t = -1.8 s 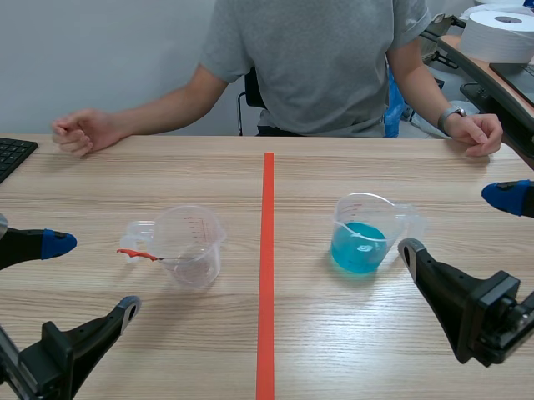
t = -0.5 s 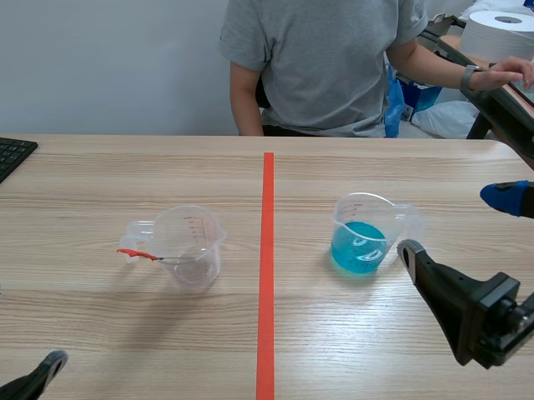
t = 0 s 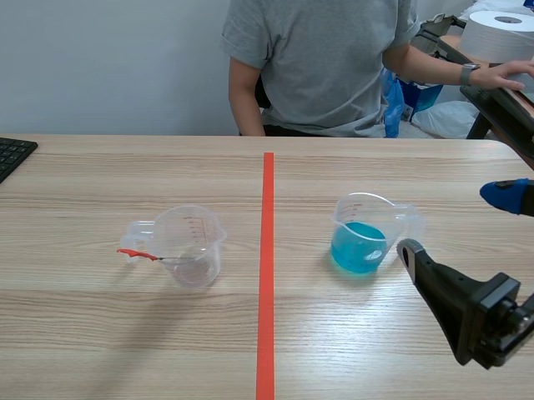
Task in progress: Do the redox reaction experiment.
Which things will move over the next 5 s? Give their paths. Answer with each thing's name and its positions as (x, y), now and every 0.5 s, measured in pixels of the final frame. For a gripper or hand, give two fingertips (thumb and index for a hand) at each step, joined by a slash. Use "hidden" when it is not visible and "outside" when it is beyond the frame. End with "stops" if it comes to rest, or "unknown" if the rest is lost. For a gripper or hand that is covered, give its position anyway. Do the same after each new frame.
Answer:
metal strip with red tab: (165, 258) (165, 258) (165, 258) (165, 258) (165, 258) (165, 258) (165, 258) hidden hidden (171, 222) (210, 180)
hand on the right: (522, 87)/(532, 75) (531, 67)/(532, 62) (532, 64)/(532, 62) (532, 64)/(532, 63) (515, 80)/(532, 73) (511, 70)/(525, 73) (509, 72)/(526, 73) (508, 72)/(529, 72) (508, 73)/(530, 72) (509, 75)/(529, 75) (510, 76)/(527, 77)
robot's right gripper: (407, 249)/(482, 198) (395, 262)/(464, 193) (338, 281)/(395, 187) (247, 307)/(298, 191) (203, 316)/(250, 213) (143, 307)/(188, 206) (124, 281)/(170, 189) (140, 247)/(156, 216) (140, 231)/(142, 228) (139, 180)/(141, 177) (174, 93)/(176, 91)

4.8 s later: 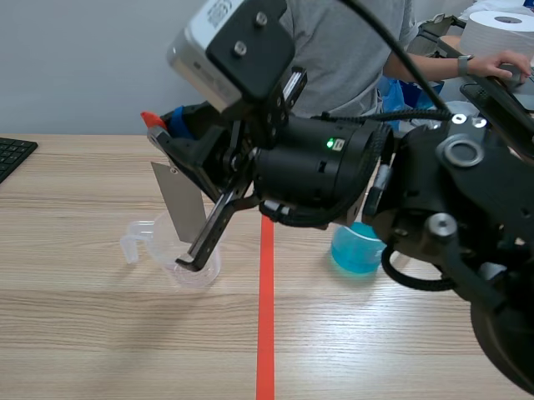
metal strip with red tab: (178, 190) (259, 165) (340, 139) (405, 119) (405, 117) (404, 115) stops
robot's left gripper: outside outside outside outside outside outside outside outside (50, 235)/(50, 235) (155, 201)/(155, 201) (237, 179)/(237, 179)
robot's right gripper: (157, 135)/(159, 132) (252, 57)/(254, 55) (381, 47)/(382, 45) (443, 27)/(445, 26) outside outside (445, 4)/(446, 3) stops

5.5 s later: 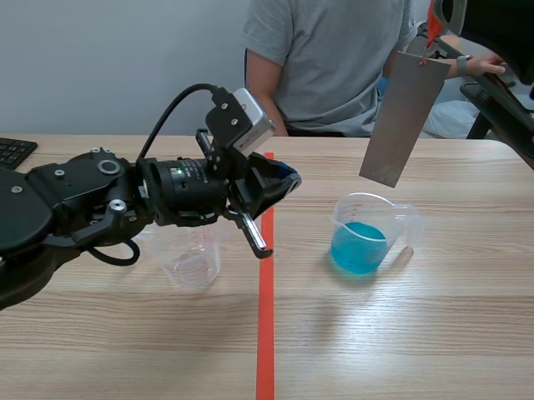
metal strip with red tab: (406, 112) (406, 112) (406, 112) (406, 112) (406, 112) (406, 112) (406, 112) (405, 122) (400, 161) (385, 187) (374, 203)
robot's left gripper: (289, 175)/(289, 175) (324, 161)/(324, 161) (326, 166)/(326, 166) (327, 166)/(327, 166) (327, 166)/(327, 166) (293, 160)/(293, 160) (115, 206)/(115, 206) outside outside outside outside
robot's right gripper: (445, 4)/(446, 2) (445, 4)/(446, 2) (445, 4)/(446, 2) (445, 4)/(446, 2) (445, 4)/(446, 2) (445, 4)/(446, 3) (445, 4)/(446, 3) (452, 17)/(453, 15) (432, 73)/(433, 71) (399, 123)/(400, 122) (384, 146)/(385, 145)

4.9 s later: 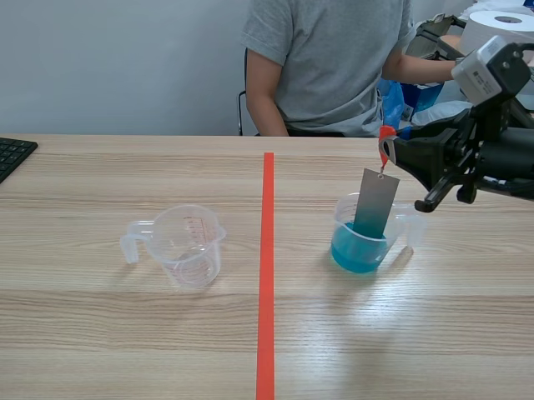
metal strip with red tab: (375, 202) (372, 203) (372, 203) (372, 203) (372, 203) (373, 203) (379, 182) (381, 157) (401, 130) (402, 102) (400, 102)
hand on the right: (509, 77)/(530, 73) (509, 77)/(531, 73) (509, 77)/(529, 71) (509, 77)/(530, 72) (509, 77)/(531, 74) (509, 77)/(531, 72) (507, 74)/(528, 72) outside outside (517, 66)/(532, 67) (517, 66)/(532, 67)
robot's right gripper: (385, 145)/(386, 144) (383, 146)/(384, 145) (383, 146)/(384, 145) (383, 146)/(384, 145) (383, 146)/(384, 145) (387, 146)/(388, 145) (396, 119)/(397, 118) (400, 85)/(401, 84) (426, 33)/(427, 32) outside outside

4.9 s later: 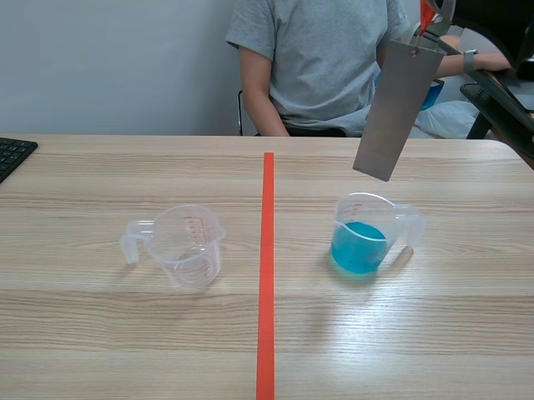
hand on the right: (517, 66)/(532, 67) (516, 67)/(532, 68) (513, 70)/(531, 71) (510, 71)/(529, 72) (507, 72)/(527, 73) stops
robot's left gripper: outside outside outside (99, 195)/(99, 195) (223, 170)/(223, 170) (266, 155)/(266, 155) (317, 156)/(317, 156) (327, 161)/(327, 161) (338, 165)/(338, 165) (338, 165)/(338, 165) (331, 165)/(331, 165)

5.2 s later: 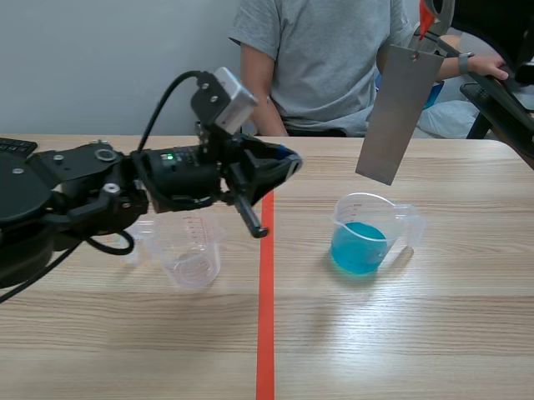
metal strip with red tab: (400, 106) (400, 112) (394, 134) (389, 160) (379, 187) (370, 205) stops
robot's left gripper: (294, 157)/(294, 157) (122, 209)/(122, 209) (5, 314)/(5, 314) outside outside outside outside outside stops
robot's right gripper: outside (434, 2)/(435, 0) (423, 41)/(424, 40) (397, 88)/(398, 87) (384, 131)/(385, 129) (370, 150)/(371, 149) stops

